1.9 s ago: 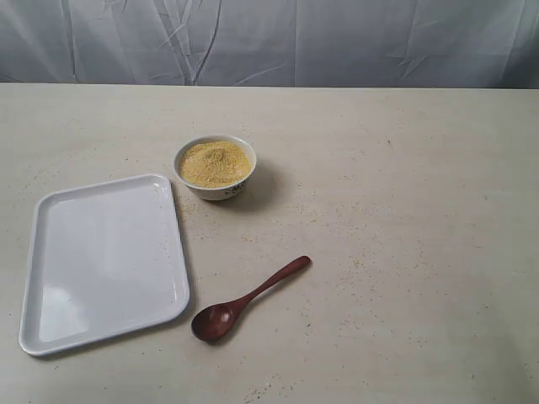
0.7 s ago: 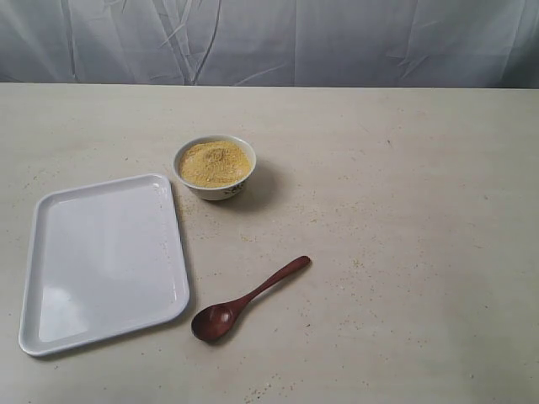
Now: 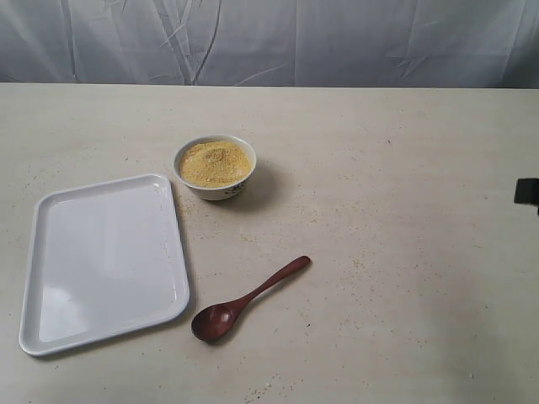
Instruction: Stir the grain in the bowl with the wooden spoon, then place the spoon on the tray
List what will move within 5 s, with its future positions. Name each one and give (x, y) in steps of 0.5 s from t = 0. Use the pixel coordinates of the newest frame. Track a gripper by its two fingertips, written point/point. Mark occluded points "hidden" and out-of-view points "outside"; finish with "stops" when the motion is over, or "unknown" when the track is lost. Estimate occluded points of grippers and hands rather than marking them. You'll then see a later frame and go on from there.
dark wooden spoon: (247, 300) (247, 300) (247, 300) (247, 300) (246, 298) (241, 285) (240, 252) (246, 187) (247, 163) stops
white rectangular tray: (105, 262) (105, 262) (105, 262) (105, 262) (103, 261) (90, 255) (81, 251) stops
robot's right gripper: outside (443, 253)/(443, 253) (359, 261)/(359, 260) (280, 252)/(280, 224) (276, 277)/(269, 251) (284, 295)/(273, 263) (266, 241)/(264, 230) (267, 148)/(273, 140) (259, 174)/(280, 154) (235, 126)/(235, 126) (227, 132)/(227, 132)

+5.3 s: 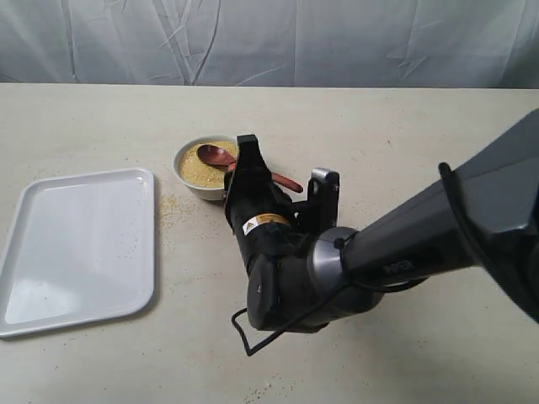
dark wooden spoon: (246, 167) (246, 167) (247, 159) (249, 151) (241, 130) (231, 106) (232, 105) (234, 107) (242, 124) (246, 128) (248, 130)
robot's right gripper: (238, 164)/(241, 184) (271, 169)/(273, 204) (287, 162)/(288, 183) (300, 151)/(300, 156) (276, 120)/(280, 124) (231, 72)/(237, 72) (219, 107)/(225, 107) (239, 64)/(246, 64) (235, 99)/(241, 99) (234, 104)/(240, 104) (251, 95)/(257, 95)

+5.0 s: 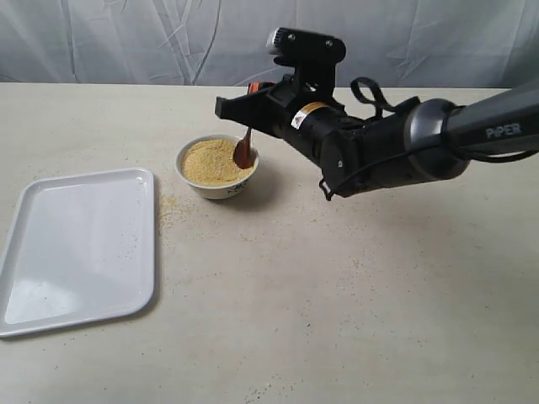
dark wooden spoon: (248, 130) (231, 132) (213, 135) (208, 102) (202, 70) (148, 110) (75, 207) (84, 227) (90, 236) stops
robot's right gripper: (251, 95)/(257, 95) (229, 66)/(236, 66) (218, 106)/(224, 106) (229, 61)/(236, 61) (227, 7)/(235, 7) (155, 69)/(161, 71) (73, 162)/(86, 168) (81, 158)/(122, 163) (235, 126)/(236, 126) (521, 129)/(522, 129) outside

